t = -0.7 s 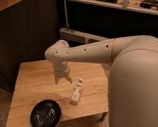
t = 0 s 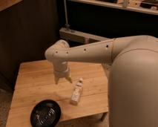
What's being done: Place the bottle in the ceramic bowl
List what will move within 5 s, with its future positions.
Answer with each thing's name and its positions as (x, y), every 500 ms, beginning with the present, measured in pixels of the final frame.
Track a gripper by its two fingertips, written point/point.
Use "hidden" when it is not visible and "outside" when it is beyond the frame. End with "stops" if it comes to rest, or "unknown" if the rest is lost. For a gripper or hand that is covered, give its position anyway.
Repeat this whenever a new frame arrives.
robot's right gripper: (55, 83)/(71, 81) (55, 83)/(71, 81) (55, 83)/(71, 81) (56, 82)/(72, 81) (60, 80)/(75, 80) (64, 80)/(79, 81) (66, 81)/(81, 83) (67, 82)/(81, 84) (67, 82)/(81, 84) (68, 88)/(82, 90) (70, 89)/(84, 91)

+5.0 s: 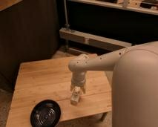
plastic bottle with white cap: (77, 93) (77, 93) (77, 93) (77, 93) (77, 93) (74, 91) (70, 90) (66, 88) (51, 94) (44, 102) (41, 107)
robot's right gripper: (70, 89)/(84, 91) (73, 91)/(86, 94) (72, 91)/(86, 95) (71, 90)/(84, 95) (69, 91)/(82, 95) (70, 91)/(82, 95) (73, 93)/(77, 94) (65, 92)/(66, 92) (51, 96)/(52, 96) (44, 104)/(45, 104) (37, 112)/(46, 107)

